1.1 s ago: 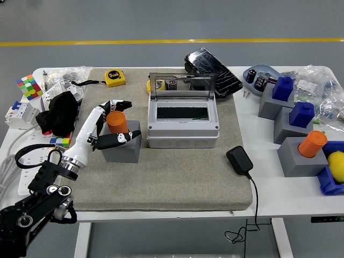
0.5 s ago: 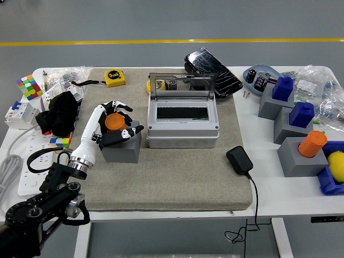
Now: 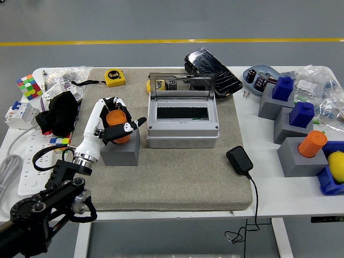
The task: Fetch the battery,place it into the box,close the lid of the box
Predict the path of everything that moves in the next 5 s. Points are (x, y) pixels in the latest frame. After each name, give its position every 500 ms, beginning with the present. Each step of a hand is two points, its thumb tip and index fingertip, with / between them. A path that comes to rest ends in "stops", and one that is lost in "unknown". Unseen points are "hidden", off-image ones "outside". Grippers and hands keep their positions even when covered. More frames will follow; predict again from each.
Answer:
orange cylindrical battery: (118, 127) (158, 112) (184, 108) (187, 109) (183, 112) (184, 116) (184, 117) (185, 118) (186, 118) stops
transparent hinged box lid: (183, 86) (183, 86) (183, 86) (183, 86) (183, 87) (183, 88) (183, 89) (183, 93) (184, 101) (185, 111) (185, 111)
black and white robot hand: (146, 119)/(131, 118) (190, 118)/(177, 104) (213, 123)/(208, 96) (214, 124)/(213, 95) (212, 124)/(213, 95) (230, 120)/(228, 84) (218, 102)/(212, 70) (210, 111)/(202, 79) (214, 120)/(209, 89) (219, 121)/(218, 92) (113, 56)/(105, 37)

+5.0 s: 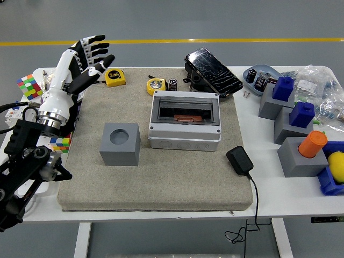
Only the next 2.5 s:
black and white robot hand: (113, 56)/(105, 37) (55, 56)/(44, 44) (59, 63)/(48, 52) (56, 62)/(45, 51) (53, 60)/(40, 49) (52, 59)/(39, 48)

